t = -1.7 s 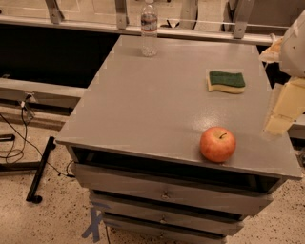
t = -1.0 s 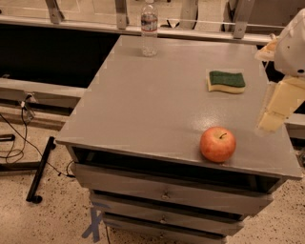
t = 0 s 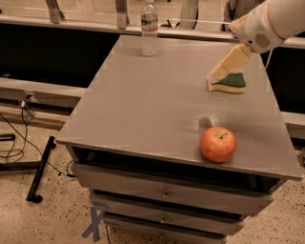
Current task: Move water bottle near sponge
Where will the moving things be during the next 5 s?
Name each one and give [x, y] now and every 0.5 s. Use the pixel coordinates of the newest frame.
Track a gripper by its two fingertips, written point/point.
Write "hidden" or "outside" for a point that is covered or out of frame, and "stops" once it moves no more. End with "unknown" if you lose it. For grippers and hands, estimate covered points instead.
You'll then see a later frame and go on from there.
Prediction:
clear plastic water bottle: [149, 28] [149, 28] [149, 28] [149, 28] [149, 28] [149, 28] [149, 28] [150, 28] [151, 28] [153, 28] [156, 27]
robot gripper with cream fingers: [210, 79]/[229, 26] [195, 71]/[218, 23] [180, 63]/[206, 20] [164, 55]/[193, 17] [152, 48]/[182, 13] [143, 43]/[173, 9] [138, 40]/[168, 9] [137, 38]/[164, 11] [141, 36]/[160, 15] [145, 33]/[156, 20] [148, 30]/[157, 19]

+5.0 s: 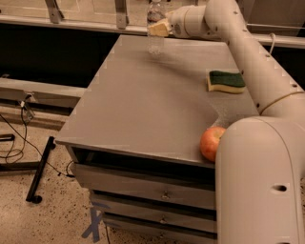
clear plastic water bottle: [156, 27] [162, 24] [173, 26] [187, 32] [201, 38] [203, 41] [205, 44] [207, 47] [208, 46] stops
robot gripper with cream fingers: [148, 30]/[157, 19] [154, 28]/[164, 15] [165, 31]/[175, 18] [178, 35]/[188, 23] [192, 40]/[200, 27] [194, 43]/[202, 30] [197, 46]/[205, 33] [198, 49]/[208, 34] [196, 52]/[214, 32] [194, 54]/[219, 29] [193, 58]/[229, 30]

